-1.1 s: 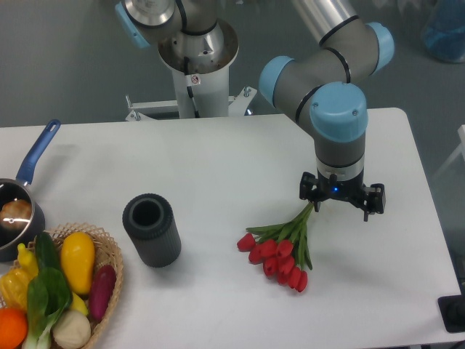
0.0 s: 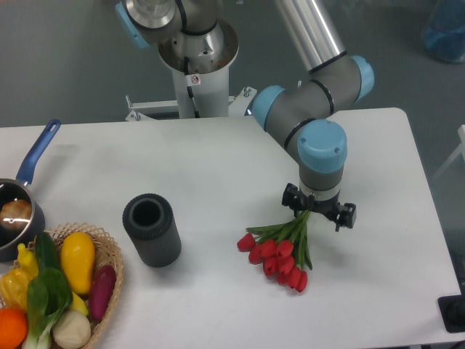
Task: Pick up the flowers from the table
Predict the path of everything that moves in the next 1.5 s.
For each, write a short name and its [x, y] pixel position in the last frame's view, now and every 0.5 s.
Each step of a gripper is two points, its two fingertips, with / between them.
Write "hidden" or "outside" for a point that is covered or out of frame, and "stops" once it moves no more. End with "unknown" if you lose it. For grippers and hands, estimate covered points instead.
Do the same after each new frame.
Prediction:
bunch of red tulips: [286, 244] [286, 243] [289, 241] [310, 241]
robot gripper: [296, 217]/[337, 231] [280, 227]/[310, 244] [291, 232]/[302, 238] [311, 233]/[323, 238]

